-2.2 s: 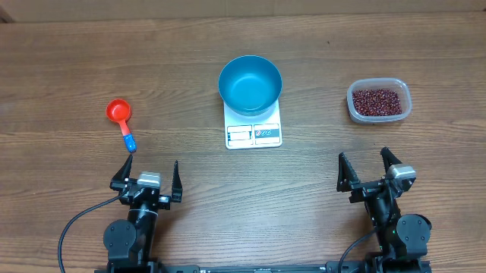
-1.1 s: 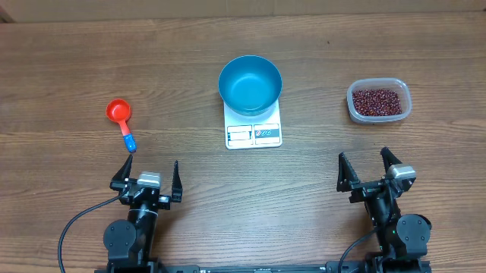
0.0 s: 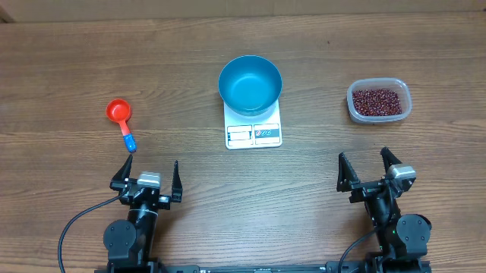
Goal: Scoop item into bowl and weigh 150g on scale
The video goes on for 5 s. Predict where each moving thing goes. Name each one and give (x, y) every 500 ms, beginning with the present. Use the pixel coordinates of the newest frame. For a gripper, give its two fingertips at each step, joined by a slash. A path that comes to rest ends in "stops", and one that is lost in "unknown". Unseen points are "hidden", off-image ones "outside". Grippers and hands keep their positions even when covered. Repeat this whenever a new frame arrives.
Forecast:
robot's left gripper: (134, 156)/(175, 162) (134, 156)/(175, 162) (134, 156)/(175, 162) (133, 156)/(175, 162) (134, 156)/(176, 161) (132, 152)/(176, 159) (136, 121)/(178, 129) (139, 110)/(177, 113) (91, 122)/(124, 112) (92, 127)/(119, 118) (97, 125)/(121, 119)
robot's right gripper: (343, 155)/(382, 149) (343, 155)/(382, 149) (343, 155)/(382, 149) (341, 155)/(380, 149) (341, 160)/(379, 151) (347, 150)/(389, 142) (341, 130)/(381, 126) (320, 125)/(352, 123) (317, 125)/(347, 124) stops

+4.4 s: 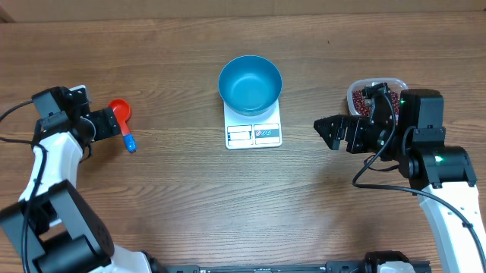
red scoop with blue handle: (121, 121) (121, 121) (121, 121) (121, 121) (119, 121) (129, 107) (149, 84) (188, 90) (226, 95) (236, 98) (238, 99)
robot's left gripper: (87, 127)/(116, 118) (98, 127)/(122, 121) (91, 113)/(115, 108) (96, 116)/(117, 111) (109, 112)/(110, 111) (101, 103)/(101, 103) (142, 88)/(142, 88) (213, 98)/(213, 97) (226, 103)/(226, 103) (226, 105)/(227, 105) (226, 108)/(226, 107)
robot's right gripper: (317, 125)/(347, 123) (317, 125)/(347, 123) (316, 126)/(347, 124) (316, 127)/(347, 126) (316, 128)/(347, 127) (315, 111)/(343, 111) (289, 87)/(309, 84) (247, 105)/(260, 104) (239, 111)/(247, 111) (236, 107)/(242, 107) (239, 105)/(245, 105)

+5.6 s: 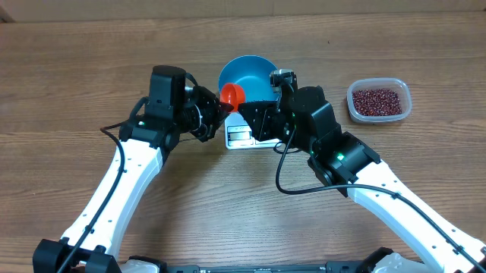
red scoop with blue handle: (240, 101) (245, 102) (249, 104) (300, 95) (351, 87) (373, 85) (375, 89) stops
robot's left gripper: (232, 108)/(232, 107) (232, 108)/(232, 107) (227, 115)/(234, 97) (222, 95)/(238, 86) (230, 94)/(264, 97) (267, 123)/(268, 123) (264, 134)/(264, 134) (260, 133)/(260, 133) (259, 130)/(259, 130) stops
robot's right gripper: (242, 107)/(243, 107) (243, 107)/(243, 107) (254, 107)/(254, 107) (287, 99)/(287, 99) (355, 87)/(355, 87) (375, 89)/(375, 89) (377, 93)/(377, 93) stops

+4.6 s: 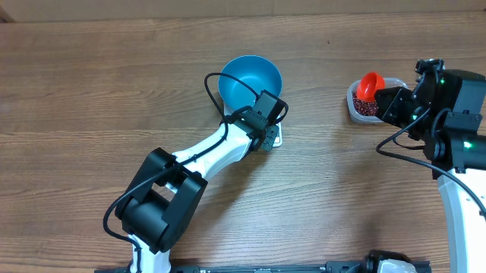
robot's left gripper: (259, 130)/(259, 130) (259, 130)/(259, 130) (271, 114)/(271, 114) (249, 106)/(249, 106) (238, 111)/(238, 111) (236, 115)/(236, 115) (212, 126)/(212, 126) (200, 121)/(200, 121) (203, 137)/(203, 137) (204, 141)/(204, 141) (206, 143)/(206, 143)

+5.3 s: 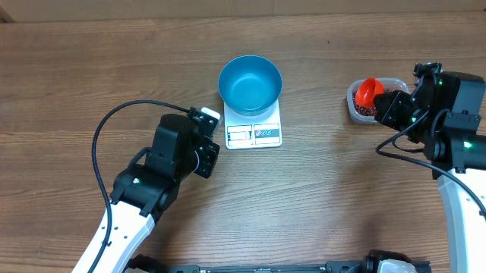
red scoop with blue handle: (375, 96) (375, 96) (376, 96) (376, 96) (376, 96) (376, 98) (387, 94) (401, 83) (395, 92) (389, 101) (381, 101)
robot's left gripper: (210, 139)/(211, 139) (215, 134)/(215, 134) (210, 127)/(224, 134) (199, 122)/(235, 139) stops
robot's right gripper: (377, 99)/(377, 99) (377, 99)/(377, 99) (377, 99)/(377, 99) (377, 99)/(377, 99) (377, 99)/(377, 99) (377, 99)/(377, 99) (394, 93)/(394, 93) (401, 91)/(401, 91) (400, 95)/(400, 95) (385, 101)/(385, 101) (378, 101)/(378, 101)

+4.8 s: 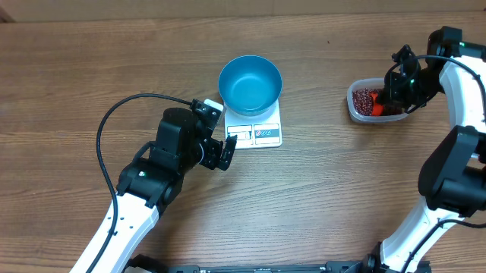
red scoop with blue handle: (382, 101) (379, 100) (384, 100) (393, 98) (376, 82) (318, 76) (274, 80) (258, 76) hidden hidden (351, 52)
robot's right gripper: (377, 102)/(377, 102) (381, 101)/(381, 101) (397, 101)/(397, 101) (404, 99)/(404, 99) (390, 82)/(390, 82) (328, 76)/(328, 76) (277, 80)/(277, 80) (259, 73)/(259, 73) (258, 76)/(258, 76) (265, 75)/(265, 75) (359, 56)/(359, 56)

